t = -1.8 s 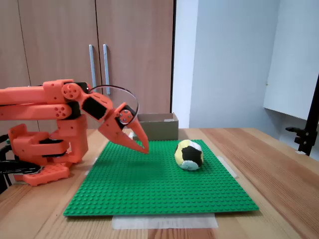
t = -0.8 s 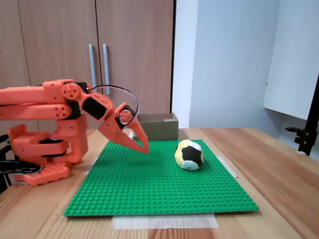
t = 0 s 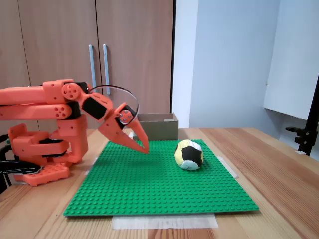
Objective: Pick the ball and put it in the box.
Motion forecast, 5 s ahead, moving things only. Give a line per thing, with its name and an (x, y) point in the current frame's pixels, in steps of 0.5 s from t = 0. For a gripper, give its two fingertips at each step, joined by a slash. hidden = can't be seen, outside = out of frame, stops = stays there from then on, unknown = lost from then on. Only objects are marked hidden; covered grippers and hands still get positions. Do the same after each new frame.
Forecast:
gripper: (144, 163)/(144, 163) (144, 163)/(144, 163) (144, 163)/(144, 163) (144, 163)/(144, 163) (148, 163)/(148, 163) (147, 160)/(147, 160) (148, 149)/(148, 149) (158, 138)/(158, 138) (170, 136)/(170, 136) (181, 136)/(182, 136) (187, 141)/(190, 140)

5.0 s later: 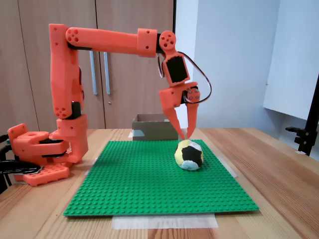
yellow, black and white soft ball: (189, 155) (189, 155) (189, 156) (190, 157) (190, 157) (190, 157) (189, 149) (185, 127) (180, 106) (174, 95) (165, 100)
gripper: (187, 141)/(190, 140) (185, 142)/(199, 139) (182, 150)/(197, 148) (181, 156)/(196, 153) (182, 160)/(193, 157) (179, 161)/(189, 159) (183, 157)/(185, 156) (192, 132)/(193, 131) (192, 96)/(193, 96) (167, 89)/(167, 88) (157, 97)/(157, 96)

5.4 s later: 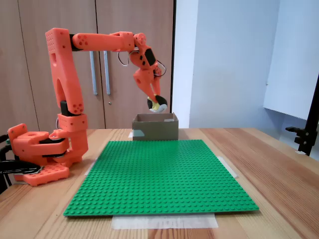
yellow, black and white soft ball: (157, 104) (157, 109) (157, 114) (158, 127) stops
gripper: (157, 101)/(157, 101) (157, 107)/(157, 106) (157, 107)/(159, 105) (154, 108)/(158, 105) (154, 105)/(156, 103) (156, 95)/(156, 95) (164, 89)/(164, 89) (179, 86)/(179, 86) (179, 95)/(179, 95) (169, 113)/(169, 113) (161, 131)/(161, 131)

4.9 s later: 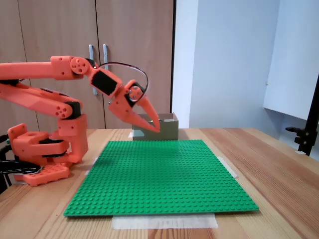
gripper: (162, 129)/(162, 129) (155, 143)/(155, 143) (151, 152)/(151, 152) (148, 159)/(148, 159) stops

